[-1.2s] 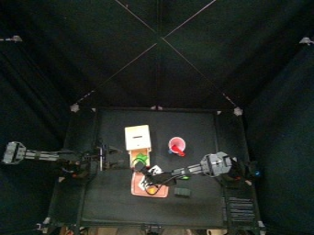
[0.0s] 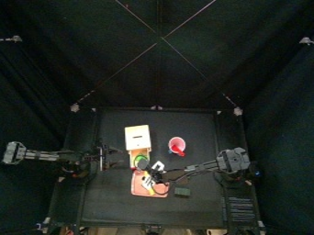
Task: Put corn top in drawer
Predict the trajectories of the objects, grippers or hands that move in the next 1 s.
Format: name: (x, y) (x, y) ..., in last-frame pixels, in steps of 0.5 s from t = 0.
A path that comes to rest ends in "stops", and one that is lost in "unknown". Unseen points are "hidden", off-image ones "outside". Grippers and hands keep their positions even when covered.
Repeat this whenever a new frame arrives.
green toy corn top: (144, 177) (139, 160) (137, 158)
robot's right gripper: (145, 171) (140, 155) (140, 157)

